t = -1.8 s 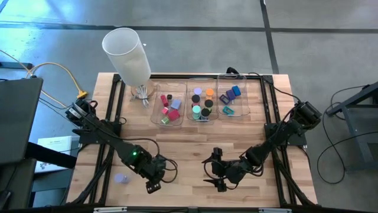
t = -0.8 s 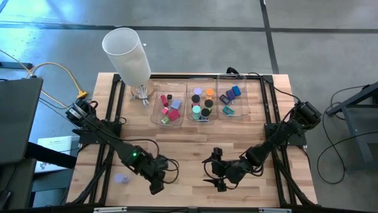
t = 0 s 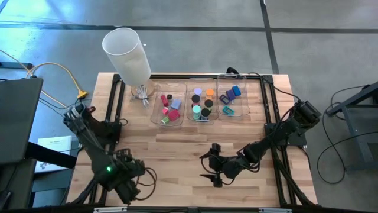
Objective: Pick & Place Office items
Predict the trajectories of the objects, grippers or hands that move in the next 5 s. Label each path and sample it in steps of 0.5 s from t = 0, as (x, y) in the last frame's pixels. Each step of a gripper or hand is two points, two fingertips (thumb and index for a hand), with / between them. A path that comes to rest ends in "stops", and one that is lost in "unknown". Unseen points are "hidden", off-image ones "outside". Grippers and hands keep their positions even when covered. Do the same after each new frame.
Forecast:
robot's left gripper: (132, 165)/(133, 180) (121, 174)/(120, 189) (119, 178)/(118, 193) (118, 178)/(118, 194) (122, 177)/(118, 192) (121, 176)/(117, 192) (122, 174)/(117, 189) (121, 166)/(116, 181) (118, 165)/(113, 181) (121, 172)/(116, 187) (122, 173)/(117, 188)

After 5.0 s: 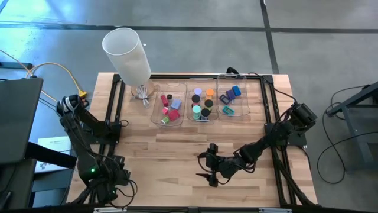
lavender bottle: (121, 179) (121, 179) (121, 179) (121, 179) (121, 179) (140, 163) (158, 147) (177, 131) (189, 107) (197, 87) (193, 85)
robot's left gripper: (122, 173)/(117, 188) (122, 172)/(119, 187) (123, 170)/(121, 184) (124, 171)/(122, 185) (122, 175)/(121, 183) (127, 179)/(126, 188) (156, 163)/(152, 171) (176, 126)/(173, 133) (188, 101)/(185, 108) (193, 80)/(193, 88) (190, 77)/(190, 84)
robot's right gripper: (196, 173)/(197, 158) (196, 173)/(197, 158) (196, 174)/(197, 158) (196, 174)/(197, 158) (196, 174)/(197, 158) (196, 174)/(197, 158) (201, 177)/(203, 161) (210, 168)/(215, 153) (211, 162)/(216, 148) (208, 154)/(215, 140) (208, 150)/(214, 137)

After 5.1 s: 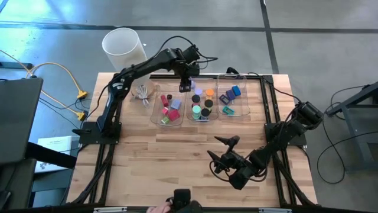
hand on the right: (169, 208)/(171, 202) (171, 210)/(173, 204) (173, 209)/(176, 204) (176, 209)/(178, 204) (175, 209)/(178, 204) (179, 210)/(181, 203) (183, 211)/(184, 203) (186, 211)/(186, 203) outside outside outside
robot's left gripper: (190, 78)/(190, 84) (189, 83)/(189, 89) (190, 88)/(190, 94) (192, 89)/(192, 95) (191, 89)/(192, 95) (192, 89)/(192, 97) (195, 88)/(195, 96) (197, 87)/(197, 95) (199, 81)/(199, 90) (191, 90)/(192, 99) (179, 105)/(179, 114)

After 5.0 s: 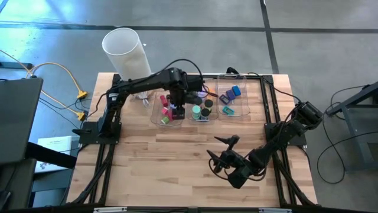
robot's left gripper: (179, 105)/(179, 114) (174, 108)/(175, 117) (157, 115)/(157, 117) (148, 122)/(148, 122) (145, 123)/(145, 123) (143, 125)/(143, 125) (148, 127)/(148, 127) (150, 127)/(150, 127) (150, 126)/(150, 126) stops
robot's right gripper: (207, 149)/(214, 137) (210, 150)/(213, 145) (213, 146)/(213, 145) (216, 136)/(216, 136) (232, 127)/(232, 127) (235, 129)/(235, 129) stops

